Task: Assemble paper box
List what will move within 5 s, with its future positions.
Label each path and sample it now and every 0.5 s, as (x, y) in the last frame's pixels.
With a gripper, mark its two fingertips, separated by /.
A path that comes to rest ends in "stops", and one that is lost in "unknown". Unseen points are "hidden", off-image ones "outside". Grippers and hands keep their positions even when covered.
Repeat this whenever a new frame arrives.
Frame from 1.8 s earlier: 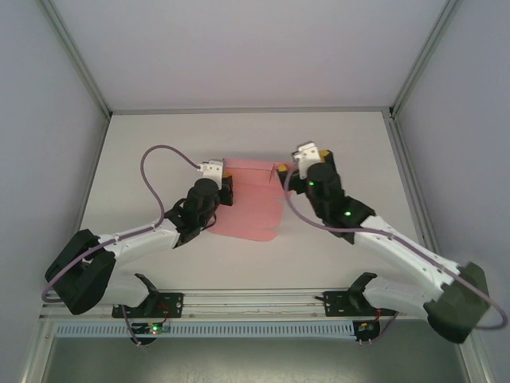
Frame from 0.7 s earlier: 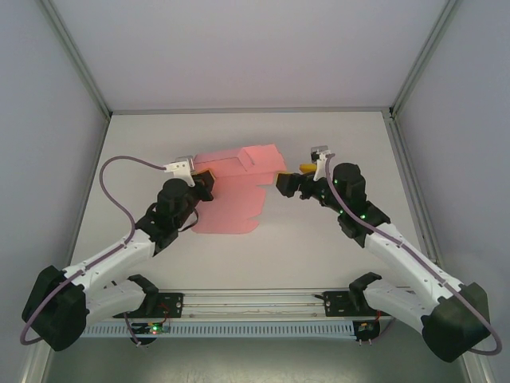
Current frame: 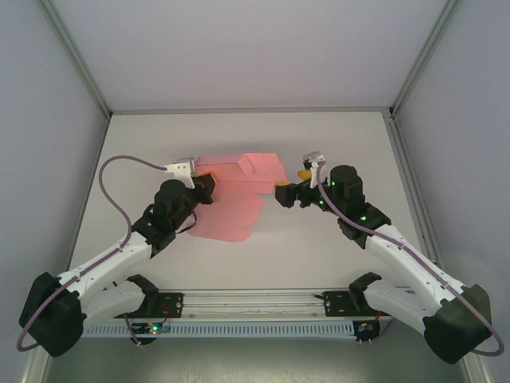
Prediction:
pink paper box: (231, 192) (230, 194) (229, 196) (229, 198) (226, 195) (222, 195) (219, 200) (216, 205) (214, 208) stops
robot's left gripper: (210, 172)/(212, 172) (205, 172)/(207, 172) (207, 171)/(209, 171) (211, 173)/(212, 174) (207, 174)/(209, 174) (204, 175)/(205, 175) (202, 181)/(203, 181) (205, 184)/(206, 184) (203, 187)/(204, 187) (197, 186)/(198, 186) (198, 186)/(200, 186)
robot's right gripper: (274, 184)/(295, 172) (265, 176)/(291, 167) (274, 176)/(300, 165) (260, 180)/(285, 166) (251, 174)/(280, 163) (256, 170)/(287, 163) (307, 165)/(336, 160) (263, 187)/(275, 175) (242, 197)/(256, 181) (238, 195)/(252, 181) (235, 203)/(248, 188)

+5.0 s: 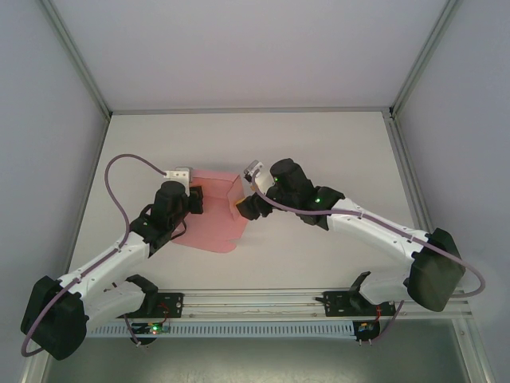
pink paper box: (210, 207) (211, 205) (209, 206) (210, 207) (209, 205) (211, 202) (214, 203) (214, 203) (217, 197) (220, 192) (225, 191)
robot's right gripper: (235, 203)/(248, 188) (234, 198)/(250, 182) (229, 199)/(244, 184) (230, 201)/(241, 187) (229, 197)/(241, 184) (226, 187)/(241, 177) (247, 182)/(264, 173) (240, 191)/(249, 181) (253, 187)/(258, 184) (258, 177)/(263, 175) (263, 170)/(264, 170)

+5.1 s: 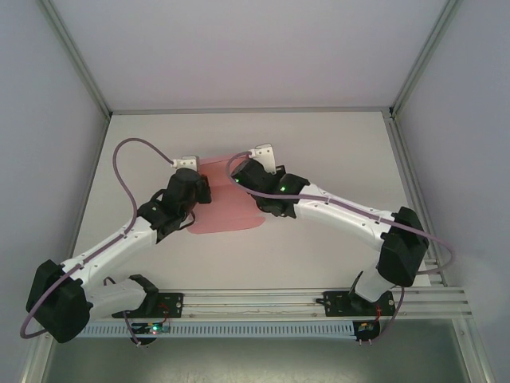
pink paper box: (226, 191) (224, 194) (225, 197) (224, 196) (224, 194) (225, 192) (229, 189) (234, 187) (248, 182) (252, 185) (252, 184)
robot's left gripper: (202, 177)/(204, 177) (200, 179)/(202, 179) (202, 180)/(204, 180) (202, 179)/(204, 179) (202, 179)/(204, 179) (201, 177)/(203, 177) (199, 177)/(201, 177) (205, 176)/(206, 176) (221, 174)/(222, 174) stops
robot's right gripper: (267, 169)/(267, 169) (257, 179)/(269, 175) (314, 162)/(332, 161) (264, 186)/(272, 181) (241, 192)/(248, 185) (241, 180)/(249, 174) (245, 173)/(248, 171) (254, 164)/(254, 164) (271, 160)/(271, 160) (267, 164)/(271, 163) (268, 161)/(277, 159)

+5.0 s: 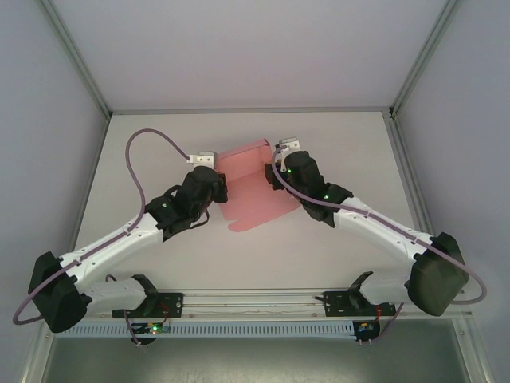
pink paper box: (252, 184) (253, 185) (255, 184) (270, 177) (271, 177) (268, 183) (268, 180) (270, 179) (270, 186) (258, 195) (233, 215)
robot's left gripper: (220, 174)/(221, 174) (221, 175)/(223, 175) (222, 175)/(224, 175) (237, 176)/(239, 176) (238, 175)/(239, 175) (231, 175)/(233, 175) (234, 176)/(236, 176) (237, 174)/(239, 174) (237, 175)/(239, 175) (231, 177)/(233, 178) (227, 196)/(227, 197)
robot's right gripper: (268, 161)/(277, 159) (266, 162)/(274, 159) (270, 158)/(271, 158) (283, 152)/(283, 152) (281, 152)/(281, 152) (279, 153)/(285, 151) (282, 152)/(285, 151) (286, 149)/(286, 149) (279, 156)/(291, 152) (283, 160)/(310, 149) (314, 165)/(341, 169)

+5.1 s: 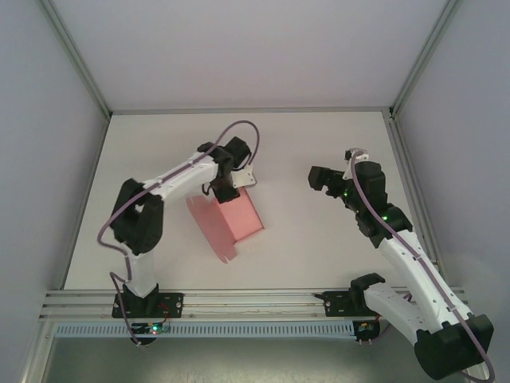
pink paper box: (227, 219) (236, 212) (237, 211) (237, 211) (237, 211) (233, 206) (231, 198) (235, 191) (246, 186) stops
robot's left gripper: (227, 195)/(228, 196) (240, 193)/(240, 194) (245, 187)/(246, 198) (243, 155)/(254, 183) (141, 176)/(174, 173) (140, 193)/(172, 186) (141, 194)/(173, 187) (147, 199)/(178, 190) (184, 214)/(205, 206) (211, 201)/(225, 197) (222, 197)/(232, 194)
robot's right gripper: (313, 167)/(340, 171) (313, 175)/(339, 180) (313, 176)/(339, 181) (305, 182)/(331, 184) (245, 189)/(259, 176) (241, 195)/(246, 187) (248, 196)/(250, 193) (260, 192)/(261, 192) (270, 189)/(271, 189) (268, 190)/(269, 190) (270, 195)/(271, 194)

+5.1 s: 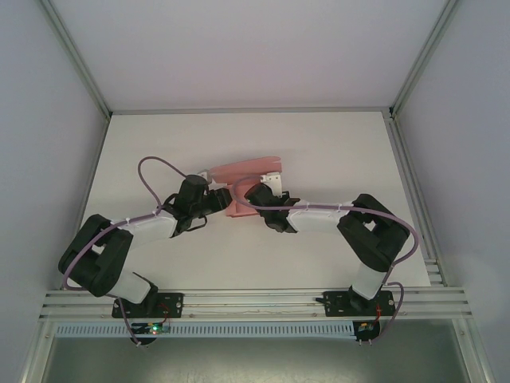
pink paper box: (249, 188) (256, 187) (260, 187) (255, 188) (248, 188) (246, 187) (249, 184) (253, 181) (251, 183) (248, 185) (246, 186)
robot's left gripper: (223, 197)/(231, 194) (234, 193)/(242, 191) (233, 194)/(240, 192) (228, 195)/(247, 192) (185, 211)/(200, 203) (212, 212)/(220, 208) (227, 202)/(231, 200) (233, 196)/(235, 196) (227, 190)/(228, 190) (222, 192)/(223, 192) (227, 200)/(229, 200)

